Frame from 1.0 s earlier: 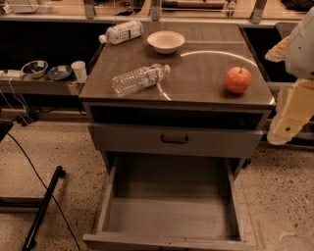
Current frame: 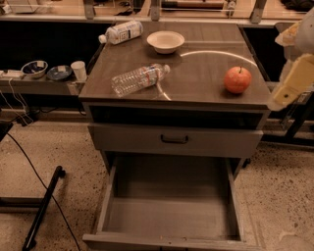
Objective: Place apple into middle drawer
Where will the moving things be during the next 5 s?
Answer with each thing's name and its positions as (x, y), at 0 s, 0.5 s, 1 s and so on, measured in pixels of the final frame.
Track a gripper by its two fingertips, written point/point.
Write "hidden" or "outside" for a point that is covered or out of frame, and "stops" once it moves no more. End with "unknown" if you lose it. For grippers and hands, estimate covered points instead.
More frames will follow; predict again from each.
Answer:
red apple: (238, 80) (238, 80) (238, 80) (237, 81) (236, 81) (235, 82) (235, 83) (246, 70) (243, 77) (217, 121) (202, 151)
robot gripper with yellow fingers: (271, 106)/(276, 40) (256, 88)/(267, 41) (244, 83)/(256, 48) (234, 85)/(243, 60) (223, 86)/(231, 71) (221, 88)/(229, 73) (222, 89)/(230, 73) (232, 81)/(241, 56) (229, 90)/(237, 63) (206, 135)/(208, 108) (193, 167)/(190, 138)

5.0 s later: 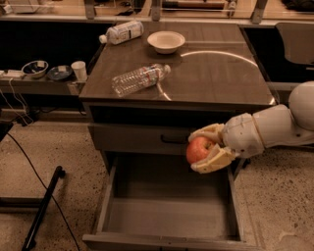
red apple: (202, 151) (183, 169) (172, 181) (166, 190) (160, 199) (153, 198) (152, 199) stops
robot gripper with yellow fingers: (193, 167)/(190, 138) (174, 184)/(173, 157) (164, 195)/(164, 170) (158, 203)/(159, 179) (152, 211)/(154, 189) (144, 208)/(149, 188) (143, 209)/(149, 189) (143, 213)/(151, 187) (143, 224)/(156, 179) (146, 227)/(152, 175) (147, 230)/(151, 174)

